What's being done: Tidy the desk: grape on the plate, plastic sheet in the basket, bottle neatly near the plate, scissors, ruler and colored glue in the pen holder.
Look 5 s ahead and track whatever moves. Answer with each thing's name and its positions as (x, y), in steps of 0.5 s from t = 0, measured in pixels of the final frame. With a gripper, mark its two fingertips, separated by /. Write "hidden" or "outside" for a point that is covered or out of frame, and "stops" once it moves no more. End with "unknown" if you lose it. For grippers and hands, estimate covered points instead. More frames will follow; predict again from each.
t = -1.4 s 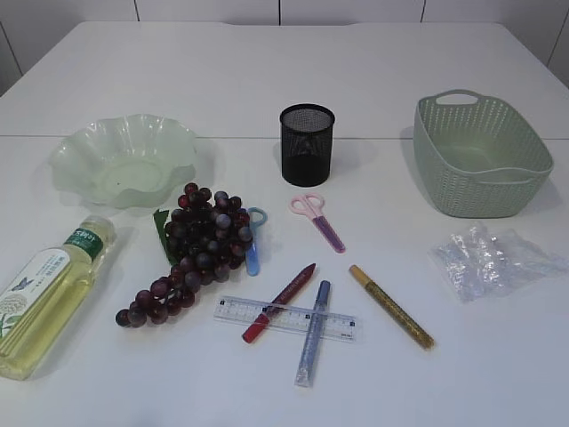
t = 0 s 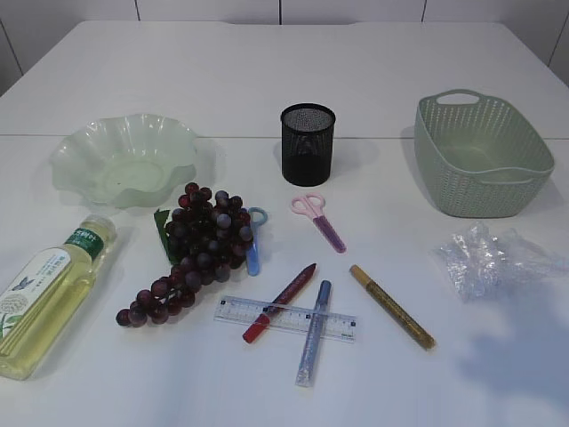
robot's left gripper: outside outside (70, 53)/(118, 70) (110, 104)/(157, 121) (121, 124)/(168, 140) (132, 137)/(180, 154) (152, 201)/(198, 219) (160, 250)/(202, 269) (161, 273)/(202, 293) (168, 276)/(202, 294) (179, 282)/(189, 287)
robot's right gripper: outside outside outside outside outside outside (564, 280)/outside (565, 281)/outside (565, 281)/outside (565, 281)/outside (563, 253)/outside

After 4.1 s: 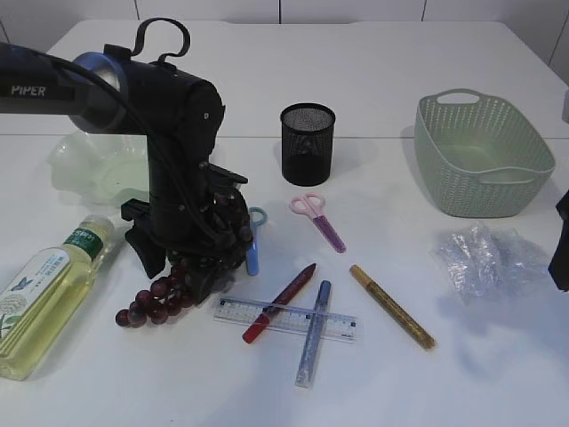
bunch of dark purple grapes: (196, 252) (197, 253) (198, 254) (200, 236) (202, 219) (199, 183) (194, 138) (190, 94) (151, 75) (116, 76) (113, 95)
robot's left gripper: (162, 274)/(202, 295) (170, 278)/(201, 294) (180, 282)/(188, 286) (184, 252)/(190, 255) (187, 211)/(194, 214) (197, 171)/(204, 174) (197, 112)/(204, 114) (165, 39)/(173, 40) (96, 2)/(104, 2) (90, 33)/(97, 33) (90, 64)/(97, 64)
robot's right gripper: (565, 281)/outside (565, 278)/outside (563, 254)/outside (567, 255)/outside stops

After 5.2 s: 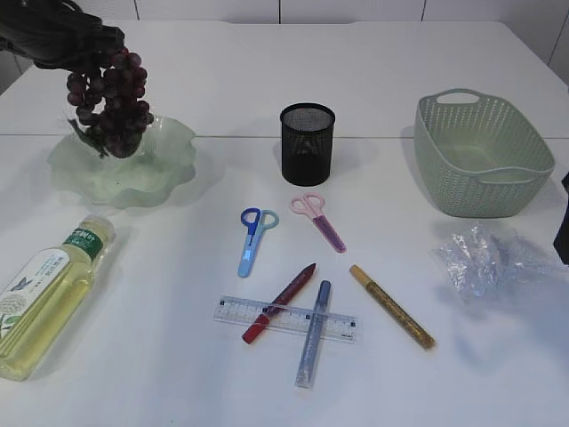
bunch of dark purple grapes: (112, 101) (121, 119) (136, 130) (142, 134) (138, 145) (132, 153) stops
robot's left gripper: (92, 62)/(99, 62) (97, 78)/(104, 78) (107, 100)/(114, 100) (113, 108)/(122, 108) (86, 117)/(118, 115) (86, 120)/(120, 117) (61, 115)/(96, 113) (52, 123)/(89, 125) (22, 144)/(61, 149) (55, 127)/(88, 132) (28, 153)/(65, 159)
robot's right gripper: outside outside outside outside outside outside outside outside outside (565, 249)/outside (519, 228)/outside

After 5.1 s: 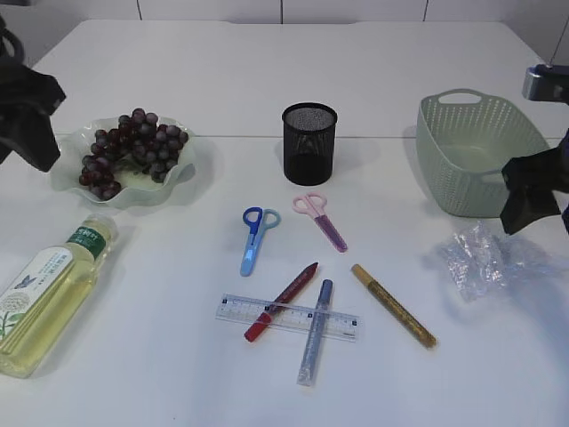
crumpled clear plastic sheet: (494, 262) (494, 262) (494, 262) (494, 262) (496, 262) (506, 265) (515, 266) (532, 232) (536, 123) (518, 71) (496, 108)
robot's left gripper: (12, 154)/(49, 160) outside outside outside outside outside outside outside outside stops
robot's right gripper: (512, 227)/(566, 226) (491, 241)/(540, 241) (474, 243)/(520, 242) (464, 250)/(508, 249) (460, 257)/(500, 257) (477, 258)/(482, 258) (488, 251)/(488, 251) (518, 218)/(518, 218) (538, 81)/(538, 81) (501, 41)/(501, 41) (478, 82)/(478, 82)

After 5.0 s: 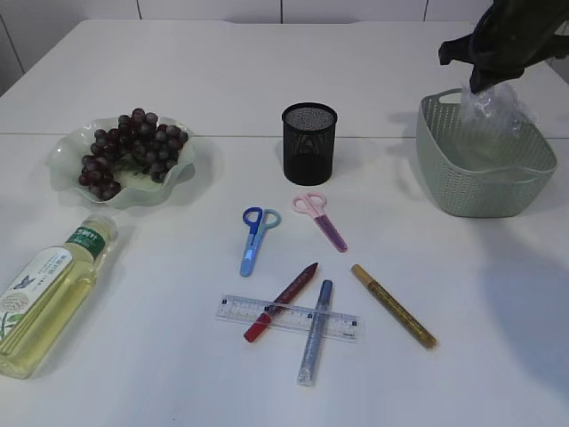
crumpled clear plastic sheet: (494, 111) (497, 125) (494, 148) (487, 157) stops
robot's left gripper: outside outside outside outside outside outside outside outside/(28, 212) (21, 231)/(61, 243) (20, 255)/(62, 264) (30, 269)/(71, 277)
robot's right gripper: (478, 85)/(478, 85) (489, 93)/(489, 93) (472, 91)/(504, 90) (465, 85)/(508, 87) (476, 86)/(522, 87) (494, 53)/(545, 58) (523, 106)/outside (563, 128)/outside (566, 124)/outside stops

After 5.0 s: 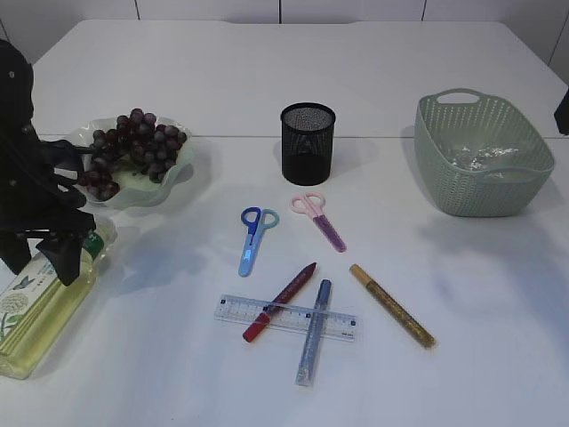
bottle of yellow liquid: (48, 299) (48, 299) (48, 299) (48, 299) (48, 299) (47, 299) (47, 299) (49, 267) (43, 239) (38, 217) (31, 184)
robot's left gripper: (30, 269)/(71, 277) (35, 278)/(76, 287) (40, 288)/(81, 297) (41, 293)/(82, 302) (43, 294)/(82, 302) (46, 293)/(80, 301) (47, 293)/(81, 300) (51, 267)/(85, 274) (43, 237)/(78, 244) (41, 218)/(78, 224) (25, 180)/(64, 185)

